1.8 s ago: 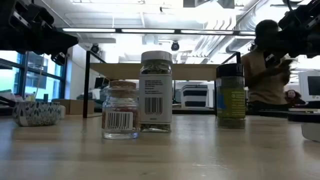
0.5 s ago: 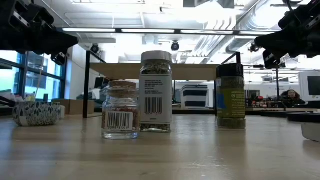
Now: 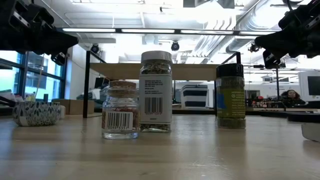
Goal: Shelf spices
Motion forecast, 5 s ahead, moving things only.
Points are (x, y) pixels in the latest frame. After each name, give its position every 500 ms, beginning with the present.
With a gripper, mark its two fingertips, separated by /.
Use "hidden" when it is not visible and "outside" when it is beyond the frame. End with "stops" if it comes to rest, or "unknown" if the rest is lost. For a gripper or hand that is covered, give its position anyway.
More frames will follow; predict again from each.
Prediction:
robot's left gripper: (78, 41)/(78, 41) (78, 41)/(78, 41) (78, 41)/(78, 41) (78, 41)/(78, 41) (78, 41)/(78, 41) (78, 41)/(78, 41) (78, 41)/(78, 41) (78, 41)/(78, 41) (78, 41)/(78, 41) (79, 33)/(79, 33) (80, 13)/(80, 13)

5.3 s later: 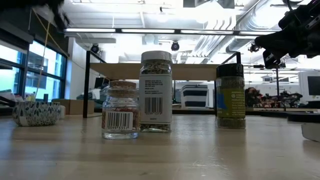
wooden shelf with black frame: (161, 78) (161, 78) (161, 78) (161, 78) (161, 78) (161, 78) (157, 76) (153, 74) (149, 71) (145, 68) (144, 65)
robot's left gripper: outside outside outside (111, 41)/(111, 41) (126, 65)/(126, 65) (132, 80)/(132, 80) (132, 83)/(132, 83) (122, 83)/(122, 83) (114, 82)/(114, 82) (116, 79)/(116, 79) (119, 77)/(119, 77)
robot's right gripper: (256, 41)/(256, 41) (256, 41)/(256, 41) outside (208, 30)/(208, 30) (200, 70)/(200, 70) (205, 85)/(205, 85) (205, 90)/(205, 90) (206, 84)/(206, 84) (199, 81)/(199, 81) (197, 79)/(197, 79) (197, 79)/(197, 79)

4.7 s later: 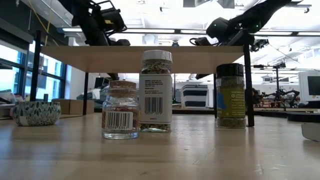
wooden shelf with black frame: (145, 66) (143, 64) (143, 64) (143, 64) (142, 64) (142, 64) (147, 64) (163, 64) (173, 64) stops
leaf-patterned bowl: (37, 114) (38, 114) (38, 114) (38, 114) (38, 114) (38, 114) (39, 114) (44, 114) (47, 114) stops
pink tube: (24, 112) (24, 112) (24, 112) (24, 112) (24, 112) (24, 112) (24, 112) (24, 112) (24, 112) (27, 112) (32, 112)
robot's left gripper: (117, 78)/(117, 78) (119, 76)/(119, 76) (112, 44)/(112, 44) (23, 42)/(23, 42) (13, 77)/(13, 77) (43, 51)/(43, 51) (24, 68)/(24, 68) (43, 80)/(43, 80) (14, 93)/(14, 93) (1, 107)/(1, 107) outside
robot's right gripper: (197, 78)/(197, 78) (198, 79)/(198, 79) (197, 55)/(197, 55) (204, 35)/(204, 35) stops

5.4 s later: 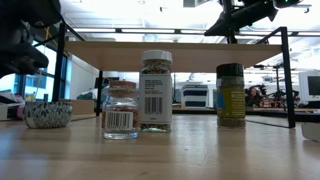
pink tube: (32, 112) (50, 111) (55, 111) stops
robot's left gripper: outside (30, 113)/(30, 113) (59, 74)/(59, 74) (91, 19)/(91, 19) (85, 3)/(85, 3) outside (68, 52)/(68, 52) (79, 68)/(79, 68) (41, 65)/(41, 65) (74, 89)/(74, 89) (86, 103)/(86, 103)
robot's right gripper: (204, 34)/(204, 34) (204, 34)/(204, 34) (209, 6)/(209, 6) outside outside (296, 30)/(296, 30) (282, 49)/(282, 49) (259, 48)/(259, 48) (275, 26)/(275, 26) (289, 31)/(289, 31) (284, 31)/(284, 31)

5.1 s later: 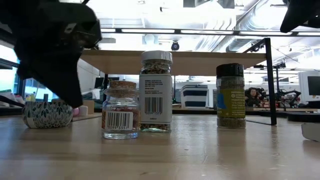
green-label spice jar with black lid: (230, 96) (230, 96) (230, 96) (230, 96) (230, 96) (230, 96) (231, 96) (234, 81) hidden hidden hidden
leaf-patterned bowl: (47, 114) (37, 113) (30, 112) stops
robot's left gripper: (81, 107)/(81, 107) (13, 112)/(13, 112) outside (31, 13)/(31, 11) (29, 32)/(33, 21) (32, 59)/(39, 46) (30, 62)/(34, 49) (35, 54)/(41, 38) (74, 16)/outside (92, 2)/outside (100, 2)/outside
robot's right gripper: (284, 32)/(284, 32) (281, 32)/(281, 32) outside outside/(258, 11) (252, 34)/(233, 49) (245, 53)/(233, 60) (234, 76)/(227, 79) (236, 60)/(230, 67) outside outside outside

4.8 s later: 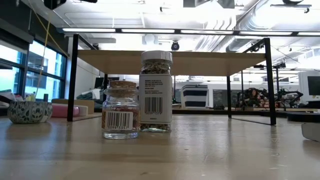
green-label spice jar with black lid: hidden hidden hidden hidden hidden (234, 15) (227, 28) (226, 36) (224, 40) (220, 39) (221, 39)
robot's left gripper: (98, 1)/outside outside outside outside outside outside (129, 0)/outside stops
robot's right gripper: outside outside outside outside outside (234, 3)/(233, 11) (226, 17)/(225, 22) (227, 25)/(227, 29) (221, 31)/(222, 36) (219, 25)/(220, 32) (230, 15)/(229, 23)

